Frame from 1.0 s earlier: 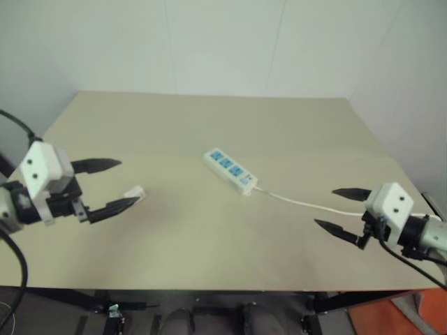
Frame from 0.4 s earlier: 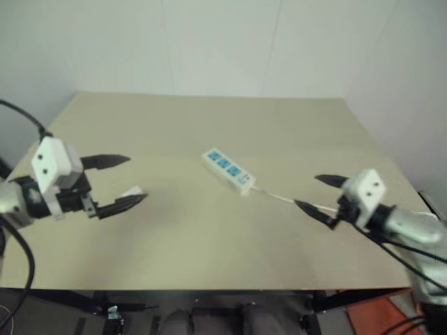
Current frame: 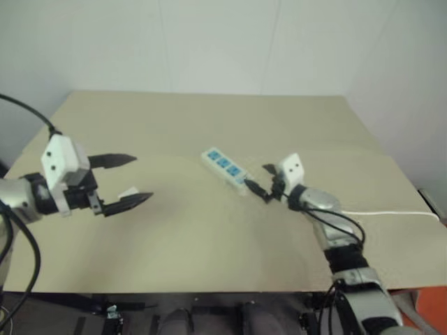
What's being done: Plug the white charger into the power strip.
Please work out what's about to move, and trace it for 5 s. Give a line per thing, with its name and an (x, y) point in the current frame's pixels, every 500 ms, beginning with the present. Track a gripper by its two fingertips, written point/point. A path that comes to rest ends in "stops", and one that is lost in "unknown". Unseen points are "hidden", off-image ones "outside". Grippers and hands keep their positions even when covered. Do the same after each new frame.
white power strip with blue sockets: (227, 171) (226, 171) (219, 187) (213, 209) (212, 216) (211, 219) (209, 222) (201, 228) (197, 232) stops
white charger: (128, 197) (126, 198) (126, 198) (126, 198) (126, 198) (126, 198) (125, 199) (119, 202) (116, 203) (116, 203) hidden
left gripper: (138, 158)/(154, 193) (131, 163)/(147, 198) (129, 165)/(145, 200) (133, 164)/(147, 199) (135, 163)/(149, 198) (135, 162)/(149, 198) (134, 161)/(147, 196) (127, 152)/(139, 180) (116, 154)/(136, 187) (111, 182)/(135, 203) (108, 194)/(133, 211)
right gripper: (262, 165)/(244, 179) (242, 173)/(226, 186) (239, 186)/(224, 203) (234, 205)/(222, 228) (230, 210)/(220, 232) (229, 211)/(220, 234) (227, 214)/(219, 237) (221, 217)/(214, 243) (217, 220)/(210, 247) stops

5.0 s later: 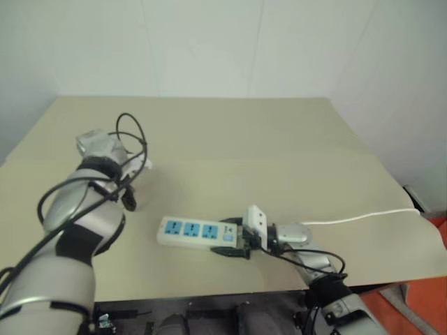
white charger: hidden hidden (167, 149) (189, 146) (199, 174) (210, 202) (209, 214) (209, 221) (208, 224) (205, 225) (204, 227)
left gripper: (108, 194)/(133, 211) (119, 199)/(132, 209) (172, 139)/(180, 144) (197, 132)/(202, 139) (209, 161)/(211, 170) (220, 189)/(221, 200) (220, 203)/(220, 213) (219, 211)/(220, 222) (217, 215)/(218, 226) (215, 216)/(215, 227) (213, 217)/(214, 229)

